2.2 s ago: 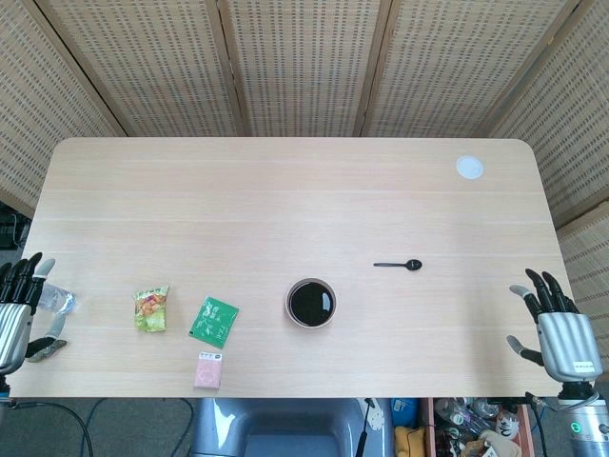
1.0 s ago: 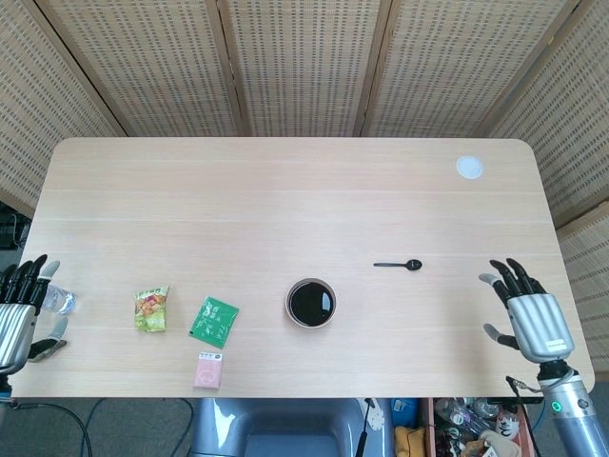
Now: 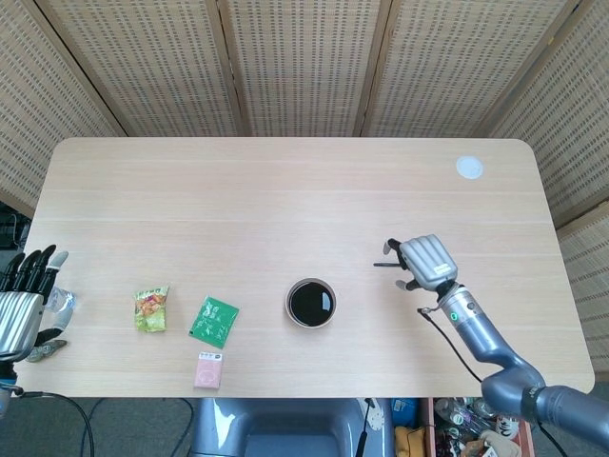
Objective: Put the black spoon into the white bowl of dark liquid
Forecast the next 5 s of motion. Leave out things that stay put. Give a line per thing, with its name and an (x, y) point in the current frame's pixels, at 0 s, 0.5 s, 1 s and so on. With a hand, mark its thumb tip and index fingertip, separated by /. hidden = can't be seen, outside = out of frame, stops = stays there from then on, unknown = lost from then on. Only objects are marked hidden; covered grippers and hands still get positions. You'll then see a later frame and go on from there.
black spoon: (400, 265) (400, 265) (400, 265) (400, 265) (400, 265) (400, 265) (400, 264) (400, 260) (398, 259) (388, 263) (364, 287)
right robot hand: (397, 282)/(385, 253) (377, 271)/(374, 255) (371, 269)/(369, 257) (375, 264)/(373, 256) (376, 264)/(374, 259) (382, 265)/(379, 260) (383, 266)/(380, 261) (383, 265)/(380, 260) (382, 266)/(379, 261) (371, 268)/(369, 264) (348, 288)/(345, 284)

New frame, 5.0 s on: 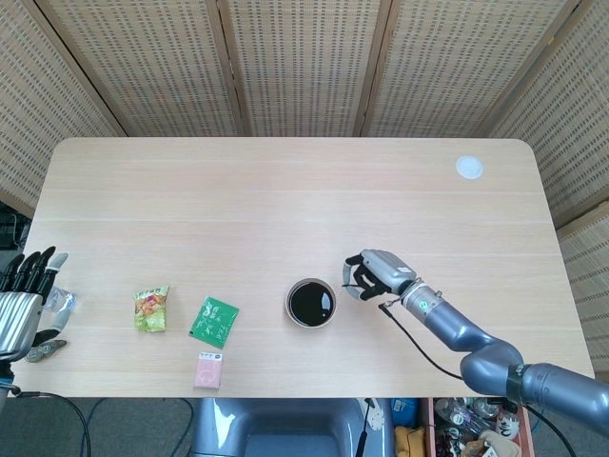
black spoon: (364, 287) (327, 306) (310, 308) (302, 305) (301, 301) (308, 301) (305, 307) (304, 303) (304, 306) (302, 307) (306, 304)
left robot hand: (69, 309)/(68, 253) (61, 313)/(57, 259) (55, 318)/(50, 263) (51, 321)/(45, 265) stops
right robot hand: (348, 288)/(345, 284) (312, 309)/(311, 303) (295, 307)/(295, 302) (287, 301)/(287, 296) (287, 298)/(287, 292) (293, 300)/(293, 294) (290, 307)/(289, 302) stops

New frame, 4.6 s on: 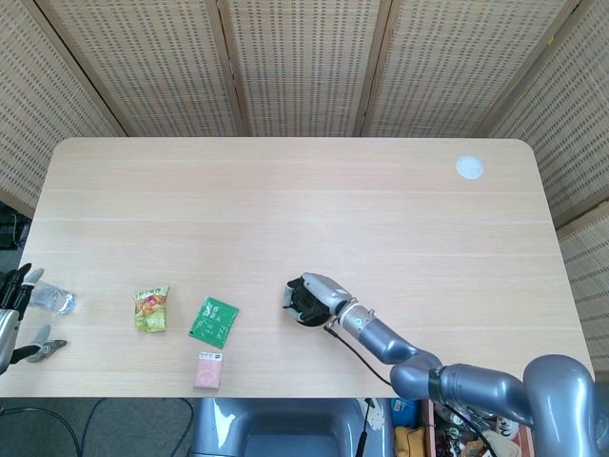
left robot hand: (49, 325)/(43, 269) (50, 325)/(45, 268) (49, 326)/(43, 270) (49, 326)/(43, 270) (49, 326)/(43, 270) (49, 327)/(42, 271) (48, 328)/(42, 273) (46, 328)/(40, 272) (45, 327)/(37, 271) (43, 323)/(34, 267) (44, 317)/(31, 262)
right robot hand: (288, 308)/(286, 304) (292, 307)/(291, 302) (288, 311)/(286, 307) (290, 302)/(289, 298) (291, 304)/(290, 300) (293, 307)/(292, 302) (295, 309)/(296, 304) (297, 314)/(299, 302) (305, 304)/(306, 287) (338, 287)/(340, 271) (391, 269)/(394, 258)

